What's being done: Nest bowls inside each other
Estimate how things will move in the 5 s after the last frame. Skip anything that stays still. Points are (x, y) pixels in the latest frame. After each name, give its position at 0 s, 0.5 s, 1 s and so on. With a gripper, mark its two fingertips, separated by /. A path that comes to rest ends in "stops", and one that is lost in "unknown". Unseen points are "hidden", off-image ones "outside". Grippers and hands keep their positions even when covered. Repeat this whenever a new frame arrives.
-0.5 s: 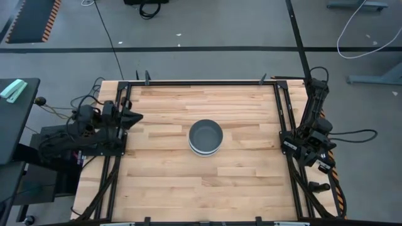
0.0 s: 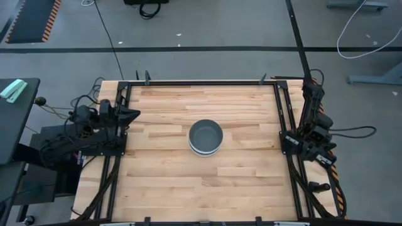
robot's left gripper: (140, 111)/(140, 112) (141, 111)/(141, 112) (143, 111)/(143, 111) (146, 112)/(146, 113) (147, 113)/(147, 114) (148, 113)/(148, 114) (150, 114)/(150, 115) (151, 115)/(151, 116) (154, 115)/(154, 116) stops
robot's right gripper: (304, 161)/(303, 160) (305, 158)/(304, 157) (305, 157)/(305, 156) (304, 158)/(303, 158) (299, 160)/(298, 159) (284, 157)/(283, 157) (265, 149)/(265, 148) (256, 126)/(256, 125) (251, 126)/(251, 125) (250, 122)/(250, 122) (250, 118)/(251, 118)

